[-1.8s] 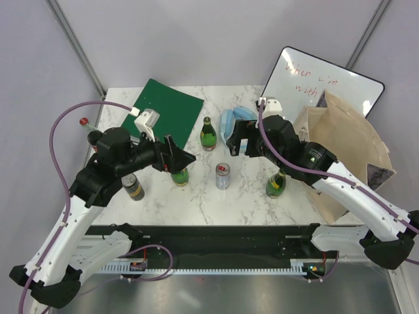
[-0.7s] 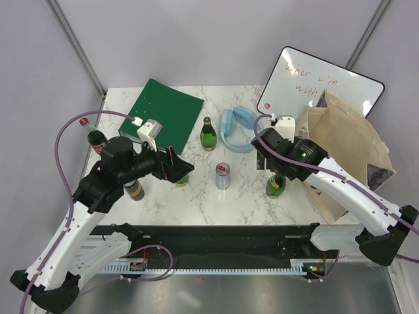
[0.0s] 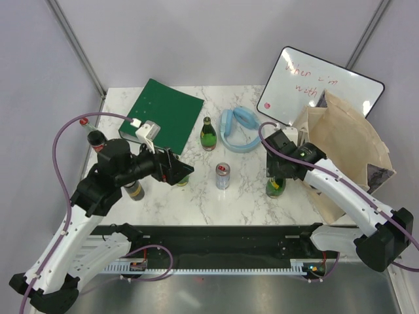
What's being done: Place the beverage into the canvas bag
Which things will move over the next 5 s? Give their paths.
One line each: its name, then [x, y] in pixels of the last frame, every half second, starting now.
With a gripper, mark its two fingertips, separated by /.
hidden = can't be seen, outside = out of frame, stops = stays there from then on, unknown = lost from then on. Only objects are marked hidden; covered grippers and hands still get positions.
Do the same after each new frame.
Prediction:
green glass bottle with yellow label: [276, 184] [276, 184] [276, 184] [276, 184] [277, 183] [279, 182] [272, 179] [267, 179] [267, 179] [267, 179] [268, 164]
robot's right gripper: [273, 173]/[289, 173] [275, 173]/[287, 173] [274, 173]/[288, 173] [274, 173]/[287, 173] [275, 173]/[285, 173] [279, 173]/[287, 172] [269, 164]/[276, 163] [266, 164]/[274, 163] [264, 168]/[275, 167] [265, 169]/[275, 167] [270, 163]/[277, 162]

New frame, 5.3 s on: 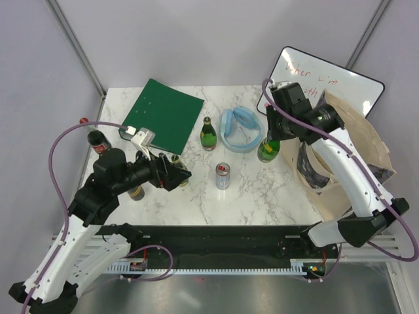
green glass bottle with yellow label: [270, 147] [303, 110] [345, 118] [327, 146] [324, 143] [318, 141] [311, 147] [309, 147] stops
robot's right gripper: [270, 135]/[278, 134] [312, 81]/[322, 82] [364, 96]/[375, 100] [334, 106]/[343, 109] [339, 132]/[347, 136] [324, 127]/[331, 130] [316, 133]/[323, 136] [316, 134]/[323, 137] [319, 125]/[331, 130] [319, 113]/[338, 120] [238, 111]/[256, 109]

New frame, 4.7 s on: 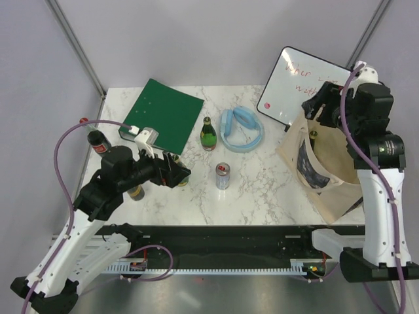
green glass bottle with red label: [208, 136] [208, 136] [208, 136] [208, 136] [208, 136] [211, 133] [219, 126] [255, 111] [302, 97] [326, 115] [333, 131]
robot's right gripper: [303, 104]/[321, 108] [214, 119]/[232, 115] [199, 123]/[213, 118] [199, 123]/[210, 119] [203, 125]/[210, 123] [204, 124]/[211, 122] [213, 122]/[220, 119] [251, 93]/[260, 91] [309, 72]/[319, 72] [334, 83]/[346, 83] [334, 108]/[344, 110]

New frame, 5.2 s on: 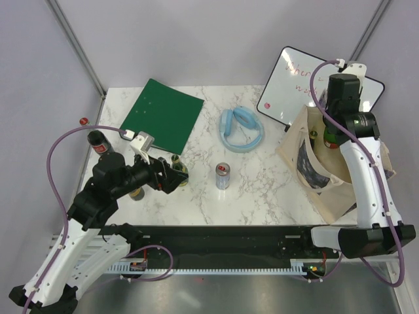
green glass bottle with red label: [333, 134] [333, 137] [324, 146] [322, 151] stops
robot's left gripper: [171, 165]/[188, 174] [171, 165]/[188, 174] [171, 165]/[188, 174] [171, 165]/[188, 174] [171, 165]/[188, 174] [170, 165]/[187, 174] [156, 160]/[177, 162] [154, 160]/[174, 165] [147, 162]/[166, 172] [145, 165]/[163, 176] [146, 165]/[164, 176]
robot's right gripper: [337, 108]/[347, 109] [340, 115]/[349, 117] [331, 129]/[339, 132] [328, 136]/[335, 139] [327, 139]/[336, 143] [330, 126]/[346, 134] [340, 109]/[358, 119] [299, 97]/[317, 101] [192, 140]/[206, 132] [162, 162]/[172, 150] [166, 167]/[174, 156]

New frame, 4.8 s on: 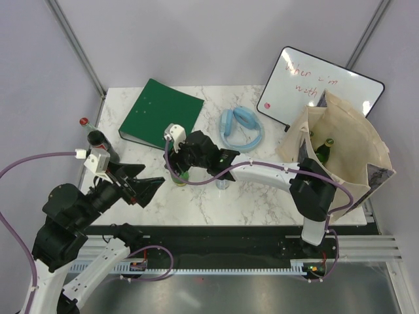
green glass bottle with yellow label: [179, 172] [179, 172] [182, 170] [193, 153] [217, 129] [266, 111] [318, 107] [336, 127] [326, 128] [325, 124] [322, 114]
robot's left gripper: [146, 165]/[164, 176] [148, 166]/[166, 177] [148, 165]/[166, 176] [150, 161]/[170, 167] [157, 161]/[177, 164] [165, 162]/[184, 164] [167, 161]/[187, 164] stops
robot's right gripper: [166, 166]/[175, 154] [168, 167]/[175, 158] [170, 163]/[176, 157] [192, 141]/[199, 136] [210, 109]/[218, 105] [266, 77]/[277, 76] [341, 66]/[354, 68] [341, 99]/[351, 101] [337, 102]/[346, 105] [338, 98]/[347, 101] [333, 89]/[342, 91]

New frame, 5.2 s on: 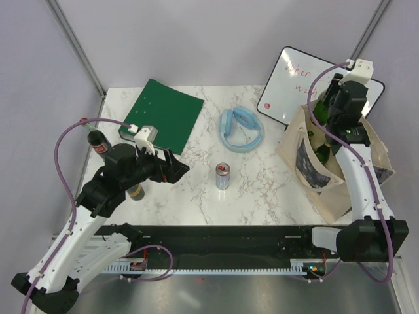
green glass bottle with yellow label: [321, 111] [315, 130] [313, 138] [313, 138] [312, 137] [312, 137] hidden [312, 137] stops
robot's left gripper: [170, 163]/[188, 167] [170, 163]/[188, 167] [170, 163]/[188, 167] [170, 163]/[189, 167] [170, 163]/[189, 167] [170, 163]/[189, 167] [167, 164]/[186, 167] [157, 162]/[177, 166] stops
robot's right gripper: [332, 87]/[341, 89] [322, 109]/[330, 111] [316, 118]/[324, 120] [314, 121]/[322, 123] [314, 105]/[328, 109] [320, 91]/[340, 95] [263, 109]/[286, 108] [208, 164]/[226, 155] [210, 174]/[228, 165] [215, 179]/[231, 170] [217, 176]/[229, 170]

